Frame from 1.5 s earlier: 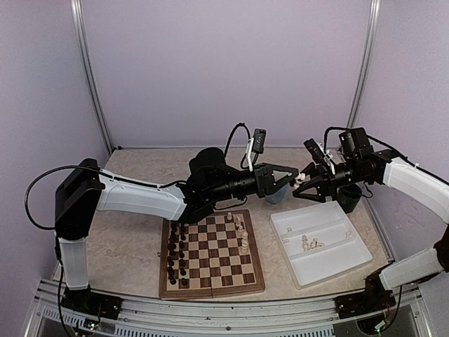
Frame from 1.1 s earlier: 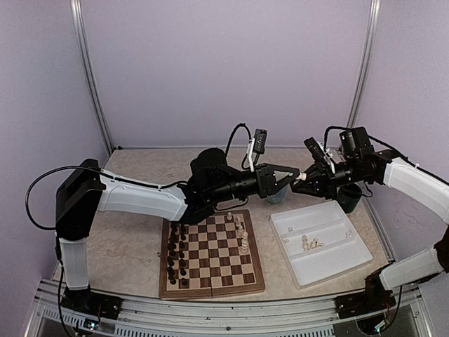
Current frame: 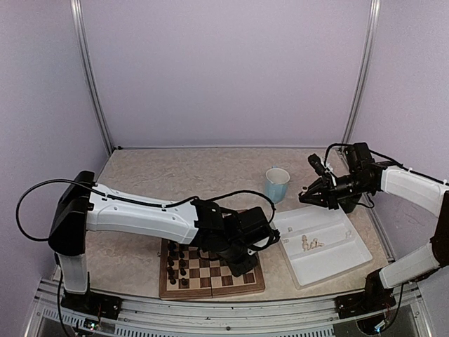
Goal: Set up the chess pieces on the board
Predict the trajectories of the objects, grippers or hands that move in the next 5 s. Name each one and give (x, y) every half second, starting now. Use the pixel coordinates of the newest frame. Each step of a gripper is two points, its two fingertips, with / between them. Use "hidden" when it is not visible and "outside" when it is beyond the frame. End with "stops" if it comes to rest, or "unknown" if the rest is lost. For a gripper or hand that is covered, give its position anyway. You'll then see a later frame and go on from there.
white chess rook: (304, 191) (304, 191) (304, 191) (304, 191) (298, 190) (285, 189) hidden hidden hidden (286, 179) (292, 177)
robot's left gripper: (246, 260)/(249, 264) (245, 261)/(248, 265) (250, 262)/(252, 267) (249, 261)/(254, 269) (252, 198)/(264, 204) (268, 184)/(279, 183) (272, 193)/(282, 191) (278, 193)/(281, 192) (270, 190)/(272, 190) (276, 178)/(279, 179) (286, 177)/(289, 178)
robot's right gripper: (301, 199)/(301, 197) (300, 200)/(300, 197) (300, 200)/(300, 198) (300, 200)/(300, 198) (295, 198)/(295, 195) (281, 198)/(281, 194) (278, 200)/(278, 196) (279, 203)/(279, 195) (302, 167)/(304, 160) (298, 173)/(293, 180) (293, 173)/(287, 179)

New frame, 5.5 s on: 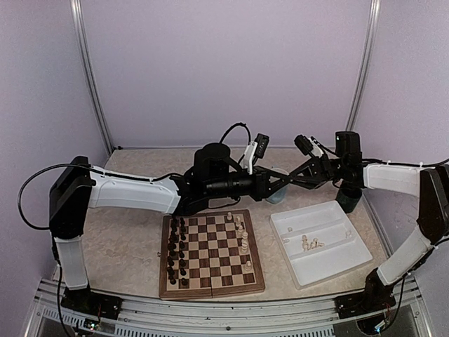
white chess rook: hidden hidden (283, 191) (273, 226) (262, 261) hidden hidden hidden hidden hidden (249, 277)
robot's left gripper: (286, 179)/(289, 180) (286, 178)/(290, 180) (260, 167)/(270, 172) (204, 145)/(218, 151) (181, 146)/(195, 151) (181, 151)/(196, 156) (183, 151)/(197, 156) (185, 153)/(199, 158) (186, 153)/(200, 157) (186, 154)/(200, 159) (207, 162)/(220, 170)
robot's right gripper: (291, 176)/(287, 180) (290, 177)/(288, 178) (287, 160)/(286, 160) (265, 204)/(265, 201) (259, 261)/(258, 258) (251, 274)/(249, 270) (250, 277)/(249, 274) (248, 277)/(247, 273) (249, 281)/(245, 273) (252, 283)/(244, 270) (284, 216)/(284, 206)

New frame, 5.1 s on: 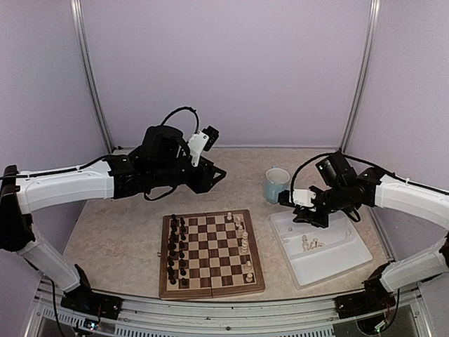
white chess bishop: (305, 243) (305, 243) (305, 243) hidden hidden hidden hidden (298, 213) (299, 214) (298, 213) (296, 212)
white chess pawn: (313, 244) (313, 244) (313, 244) hidden hidden hidden hidden hidden hidden (301, 216) (300, 215)
robot's left gripper: (212, 165)/(224, 174) (225, 175)/(237, 184) (226, 173)/(238, 183) (228, 178)/(240, 187) (228, 177)/(241, 187) (234, 180)/(246, 189) (272, 201)/(281, 205) (292, 208)/(298, 210) (296, 209)/(297, 209) (291, 208)/(292, 208) (290, 201)/(291, 201)
robot's right gripper: (294, 221)/(295, 213) (305, 234)/(307, 225) (304, 242)/(308, 232) (306, 246)/(310, 236) (312, 244)/(315, 236) (314, 238)/(315, 235) (301, 220)/(302, 215) (299, 220)/(300, 216) (299, 223)/(300, 216) (303, 221)/(305, 209) (300, 225)/(301, 216)

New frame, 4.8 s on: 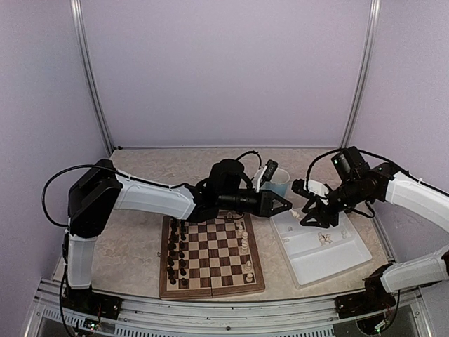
white chess bishop: (295, 213) (296, 210) (291, 207) (283, 205) hidden hidden hidden hidden hidden hidden (245, 256)
robot's left gripper: (289, 206)/(290, 206) (290, 201)/(291, 201) (289, 200)/(290, 200) (263, 185)/(265, 186) (248, 223)/(250, 226) (242, 247)/(244, 250) (247, 248)/(249, 250) (248, 252)/(250, 255) (248, 254)/(250, 257) (247, 248)/(252, 256) (248, 239)/(253, 247)

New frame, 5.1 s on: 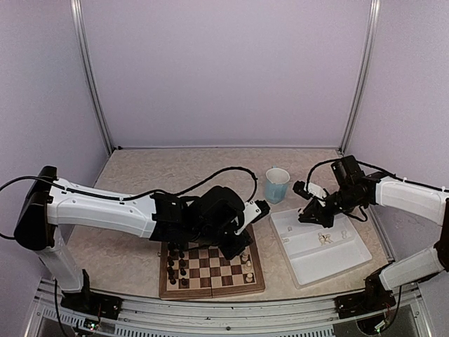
white chess pawn: (300, 211) (300, 211) (300, 211) (300, 212) (300, 212) (300, 213) (300, 213) (300, 213) (300, 213) (300, 213) (289, 208)
robot's left gripper: (247, 236)/(251, 242) (243, 240)/(248, 247) (242, 245)/(247, 250) (242, 245)/(247, 250) (242, 246)/(246, 250) (242, 249)/(248, 254) (243, 251)/(246, 254) (245, 252)/(246, 254) (245, 253)/(247, 255) (240, 252)/(246, 258) (245, 223)/(256, 230)
robot's right gripper: (300, 219)/(301, 217) (300, 219)/(301, 217) (300, 220)/(301, 218) (300, 220)/(301, 218) (300, 220)/(301, 218) (300, 222)/(301, 220) (300, 222)/(301, 220) (300, 222)/(301, 220) (300, 222)/(301, 220) (300, 222)/(301, 220) (288, 217)/(288, 215)

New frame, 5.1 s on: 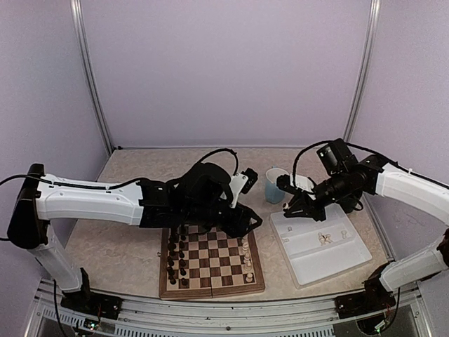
white chess pawn: (286, 206) hidden (283, 207) (283, 176) (284, 171) (285, 167) (285, 166) hidden (275, 156) (235, 185) hidden
robot's left gripper: (249, 216)/(261, 222) (272, 210)/(281, 213) (276, 206)/(280, 207) (275, 174)/(278, 174) (277, 172)/(279, 172) (278, 168)/(280, 167) (279, 168)/(281, 167) (279, 166)/(281, 165) (268, 173)/(276, 172) (163, 122)/(177, 120) (150, 138)/(164, 137)
robot's right gripper: (285, 215)/(285, 212) (276, 221)/(276, 218) (278, 221)/(277, 211) (289, 165)/(287, 159) (289, 165)/(284, 162) (288, 165)/(285, 163) (287, 165)/(284, 164) (286, 166)/(284, 165) (282, 152)/(282, 151) (237, 188)/(237, 186) (226, 208)/(225, 205)

